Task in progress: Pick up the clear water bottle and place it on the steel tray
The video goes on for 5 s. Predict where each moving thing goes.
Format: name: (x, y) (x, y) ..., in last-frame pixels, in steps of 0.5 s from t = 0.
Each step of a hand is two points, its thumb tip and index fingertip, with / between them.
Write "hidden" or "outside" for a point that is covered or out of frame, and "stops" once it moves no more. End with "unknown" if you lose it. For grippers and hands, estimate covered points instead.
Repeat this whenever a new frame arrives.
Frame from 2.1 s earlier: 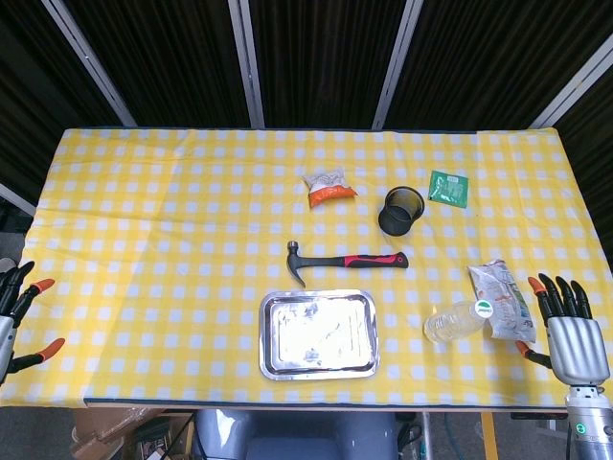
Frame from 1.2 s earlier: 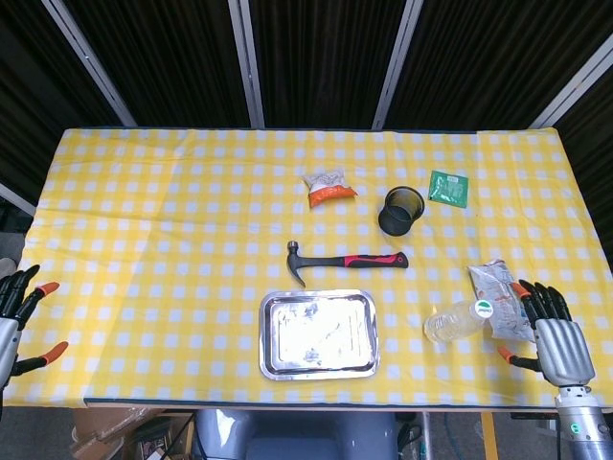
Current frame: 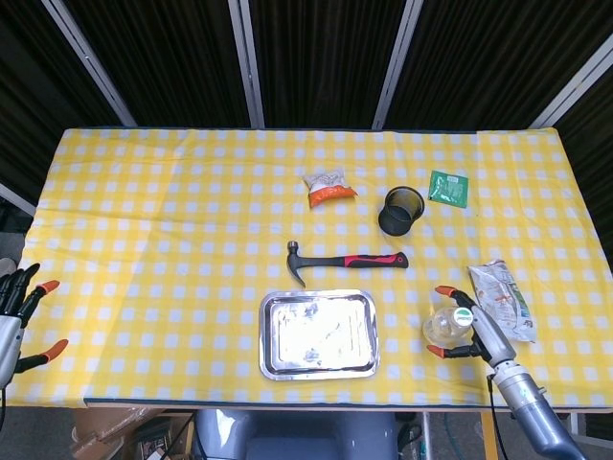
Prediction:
clear water bottle: (446, 327) (447, 331) (434, 327) (408, 323) (382, 322) (407, 300) (435, 272) (412, 304) (428, 312) (464, 296) (475, 290)
right robot hand: (427, 347)/(436, 288) (424, 344)/(430, 316) (411, 335)/(413, 314) (384, 333)/(384, 312) (359, 336)/(359, 317) (380, 317)/(380, 296) (402, 291)/(402, 271) (384, 320)/(383, 304) (399, 326)/(398, 308) (425, 312)/(426, 294) (435, 305)/(436, 288)

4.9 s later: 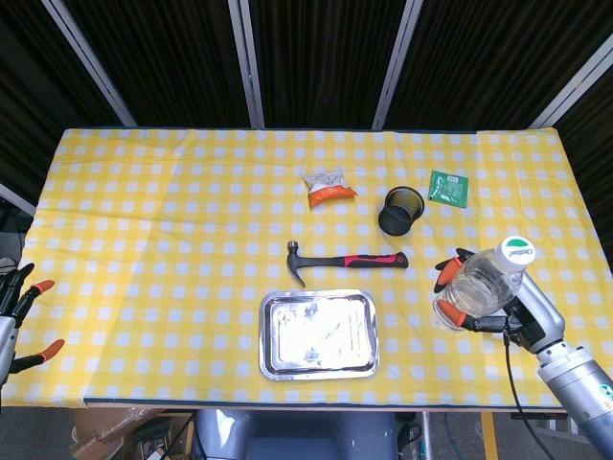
clear water bottle: (480, 287) (448, 313) (424, 338) (499, 331) (488, 334) (421, 333) (463, 325) (501, 332) (399, 341) (341, 333) (336, 334)
left robot hand: (63, 340)/(54, 282) (66, 340)/(56, 282) (68, 339)/(59, 282) (72, 341)/(65, 283) (72, 341)/(66, 283) (68, 339)/(60, 281) (69, 340)/(62, 282) (74, 341)/(68, 283) stops
right robot hand: (439, 302)/(440, 284) (414, 325)/(413, 310) (394, 348)/(393, 333) (464, 338)/(465, 323) (456, 342)/(457, 327) (392, 343)/(392, 328) (432, 332)/(435, 318) (469, 336)/(472, 322) (371, 351)/(373, 335) (316, 344)/(317, 330) (312, 341)/(314, 328)

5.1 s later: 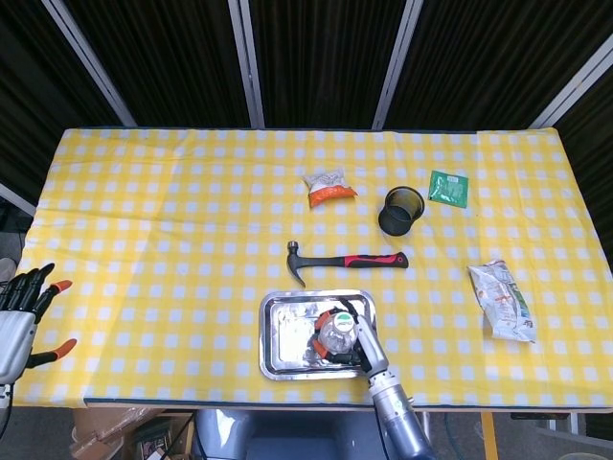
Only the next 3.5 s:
clear water bottle: (337, 334) (336, 341) (331, 346) (325, 352) (329, 350) (340, 346) (343, 351) (343, 351)
right robot hand: (313, 341)/(316, 328) (311, 346)/(314, 333) (308, 351)/(312, 339) (304, 366)/(305, 329) (312, 367)/(320, 311) (361, 369)/(367, 308) (434, 373)/(439, 311) (483, 356)/(489, 297)

